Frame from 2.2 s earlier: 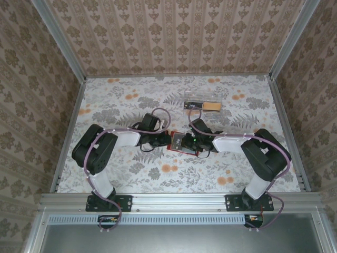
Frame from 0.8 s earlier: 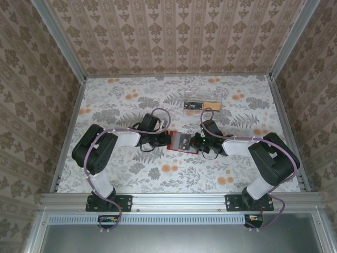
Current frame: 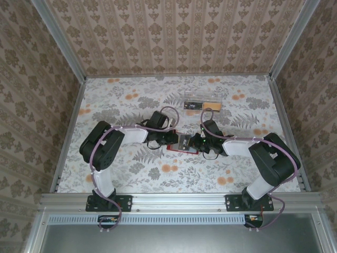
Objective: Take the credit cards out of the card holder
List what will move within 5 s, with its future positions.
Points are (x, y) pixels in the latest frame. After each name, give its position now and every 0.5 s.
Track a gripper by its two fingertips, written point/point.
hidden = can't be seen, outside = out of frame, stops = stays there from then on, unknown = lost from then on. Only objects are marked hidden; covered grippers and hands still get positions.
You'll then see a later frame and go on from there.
black credit card: (185, 142) (185, 142) (188, 142) (194, 139) (195, 129) (195, 120) (194, 112) (192, 109) stops
robot's left gripper: (177, 142)/(178, 141) (178, 142)/(178, 142) (178, 142)/(178, 142) (177, 142)/(177, 142) (173, 131)/(181, 130) (148, 128)/(162, 129) (137, 133)/(151, 133) (136, 135)/(151, 135) stops
robot's right gripper: (189, 144)/(191, 144) (188, 144)/(190, 145) (189, 143)/(189, 144) (201, 143)/(201, 143) (204, 127)/(204, 127) (199, 114)/(200, 114) (194, 107)/(194, 107) (196, 105)/(196, 104) (196, 104)/(196, 103) (195, 105)/(195, 105) (196, 106)/(196, 106)

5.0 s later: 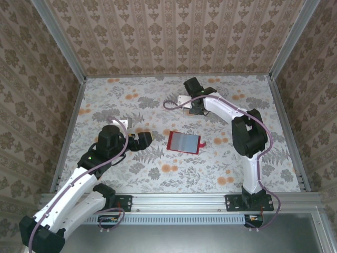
robot's right gripper: (196, 107)/(196, 106) (195, 106)/(196, 103) (195, 102)/(196, 98) (195, 102)/(196, 99) (195, 103)/(197, 97) (194, 99)/(197, 93) (194, 102)/(197, 96) (197, 97)/(201, 92) (197, 93)/(201, 88) (200, 99)/(204, 95) (199, 97)/(202, 93)

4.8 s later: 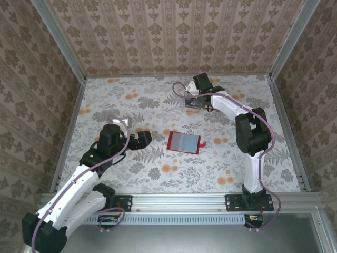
robot's left gripper: (134, 135)/(149, 134) (134, 135)/(149, 134) (134, 136)/(150, 134) (135, 136)/(150, 134) (135, 136)/(150, 134) (135, 136)/(150, 134) (135, 136)/(150, 134) (135, 136)/(150, 134) (133, 135)/(149, 133) (116, 135)/(134, 129) (89, 128)/(107, 120)
robot's right gripper: (200, 99)/(203, 95) (197, 95)/(200, 92) (198, 94)/(201, 93) (199, 93)/(203, 92) (198, 94)/(202, 93) (200, 96)/(204, 96) (200, 98)/(204, 98) (201, 101)/(205, 100) (208, 105)/(216, 103) (216, 119)/(236, 118) (228, 115)/(248, 116)

